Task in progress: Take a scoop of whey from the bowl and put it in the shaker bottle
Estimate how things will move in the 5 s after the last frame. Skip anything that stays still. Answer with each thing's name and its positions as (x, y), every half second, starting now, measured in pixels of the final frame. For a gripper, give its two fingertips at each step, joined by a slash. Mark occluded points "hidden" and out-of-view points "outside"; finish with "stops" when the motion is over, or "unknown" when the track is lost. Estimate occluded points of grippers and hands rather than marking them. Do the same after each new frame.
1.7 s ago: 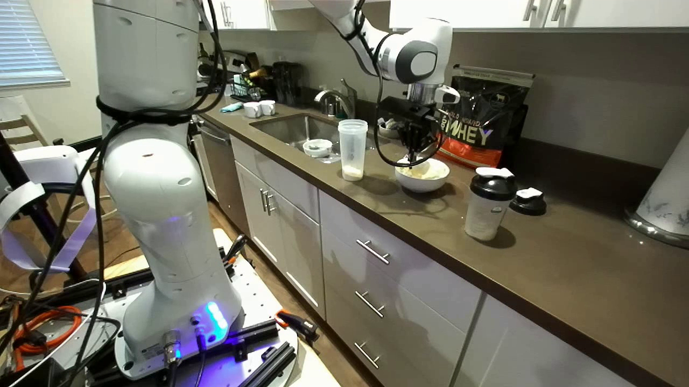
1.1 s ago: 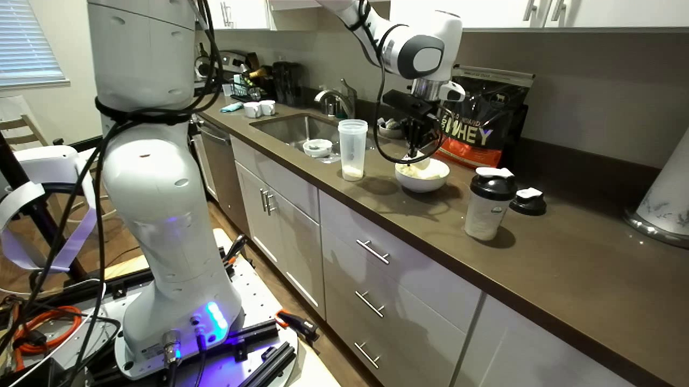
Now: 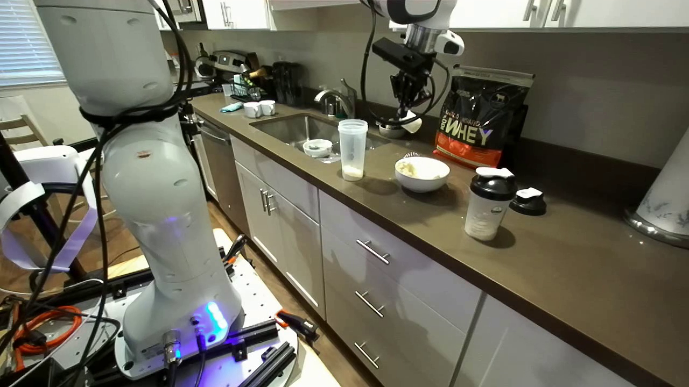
white plastic scoop: (410, 121) (400, 108) (392, 105) (385, 104) (378, 105) (375, 104) (373, 104) (372, 113) (371, 113) (370, 110) (369, 107)
gripper: (402, 117)/(401, 116) (393, 105)/(392, 104) (384, 100)/(383, 100) (379, 102)/(378, 101) (371, 104)/(370, 103) (369, 103)/(368, 102) (367, 102)/(366, 102) (368, 112)/(367, 112) (365, 114)/(364, 114) (364, 110)/(363, 110) (364, 107)/(362, 107)

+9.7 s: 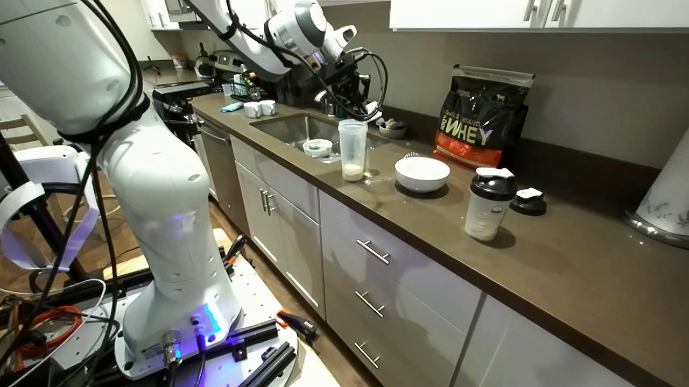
white plastic scoop: (371, 111) (371, 110) (371, 110) (370, 110) (372, 109) (373, 109) (372, 111) (377, 117) (391, 121) (406, 140) (418, 155)
gripper: (366, 113)/(365, 113) (366, 111)/(365, 112) (365, 112)/(364, 113) (365, 112)/(364, 113) (365, 112)/(364, 113) (369, 109)/(368, 109) (366, 112)/(365, 113) (370, 118)/(369, 119) (384, 120)/(383, 121) (401, 139)/(400, 139) (413, 156)/(412, 156)

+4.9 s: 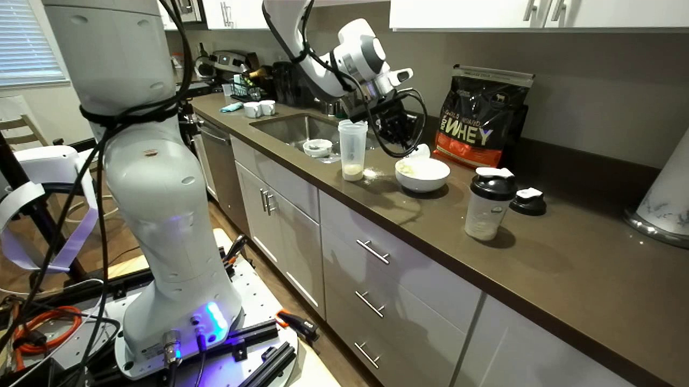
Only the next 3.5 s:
white plastic scoop: (418, 154) (421, 158) (424, 161) (426, 165) stops
gripper: (411, 152)/(410, 152) (416, 162)/(415, 162) (422, 165)/(421, 165) (424, 167)/(423, 167) (423, 174)/(420, 174) (433, 167)/(416, 171) (427, 157)/(398, 160) (420, 149)/(390, 152)

